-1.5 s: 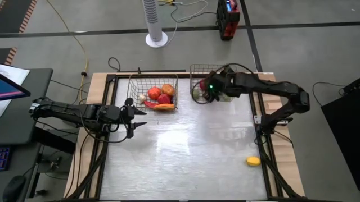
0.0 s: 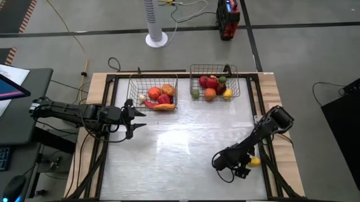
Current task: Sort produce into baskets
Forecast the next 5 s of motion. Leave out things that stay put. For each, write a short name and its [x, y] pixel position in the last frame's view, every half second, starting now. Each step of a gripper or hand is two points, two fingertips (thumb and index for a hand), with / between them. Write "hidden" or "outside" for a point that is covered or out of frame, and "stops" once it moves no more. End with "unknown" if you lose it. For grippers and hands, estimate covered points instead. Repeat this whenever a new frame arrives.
yellow lemon: [253, 161] [254, 162] hidden hidden [211, 89] [206, 88] [201, 88] stops
robot's left gripper: [146, 116]/[147, 124] [146, 116]/[146, 124] [147, 114]/[147, 122] [133, 105]/[135, 113] [130, 104]/[131, 112] [136, 109]/[136, 117] [138, 112]/[138, 120] stops
robot's right gripper: [251, 169]/[255, 155] [253, 167]/[255, 158] [229, 144]/[231, 137] [212, 97]/[217, 91] [210, 85]/[219, 78] [213, 94]/[222, 87] [217, 105]/[224, 97] [220, 117]/[225, 107] [221, 111]/[225, 103] stops

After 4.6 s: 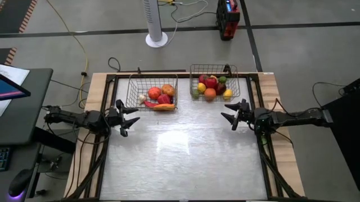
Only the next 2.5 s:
human hand: outside outside outside [1, 191]/[10, 179] [1, 191]/[13, 175] [2, 192]/[16, 172]

